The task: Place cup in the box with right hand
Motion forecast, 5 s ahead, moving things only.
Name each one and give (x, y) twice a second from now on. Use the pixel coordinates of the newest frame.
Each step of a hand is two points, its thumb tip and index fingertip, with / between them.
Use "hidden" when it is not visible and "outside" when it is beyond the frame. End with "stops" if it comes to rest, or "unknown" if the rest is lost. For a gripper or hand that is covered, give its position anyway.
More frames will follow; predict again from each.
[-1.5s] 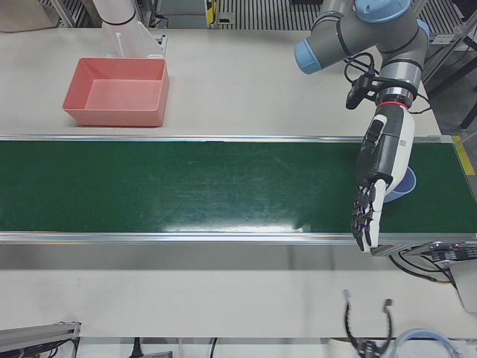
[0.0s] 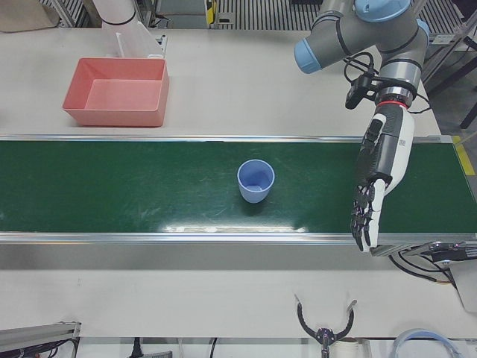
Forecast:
blue plastic cup: (256, 181) (210, 181) (165, 180) (120, 180) (74, 180) (40, 180) (6, 180) hidden hidden hidden hidden

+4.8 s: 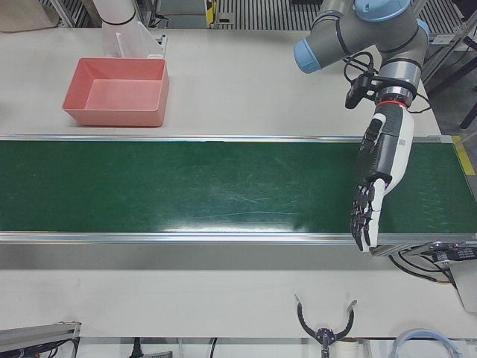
blue plastic cup: hidden hidden hidden hidden hidden (89, 74) (135, 93) (142, 83) (145, 80) stops
left robot hand: outside outside outside outside outside (82, 43)/(83, 79) (57, 23)/(60, 72) outside outside outside outside

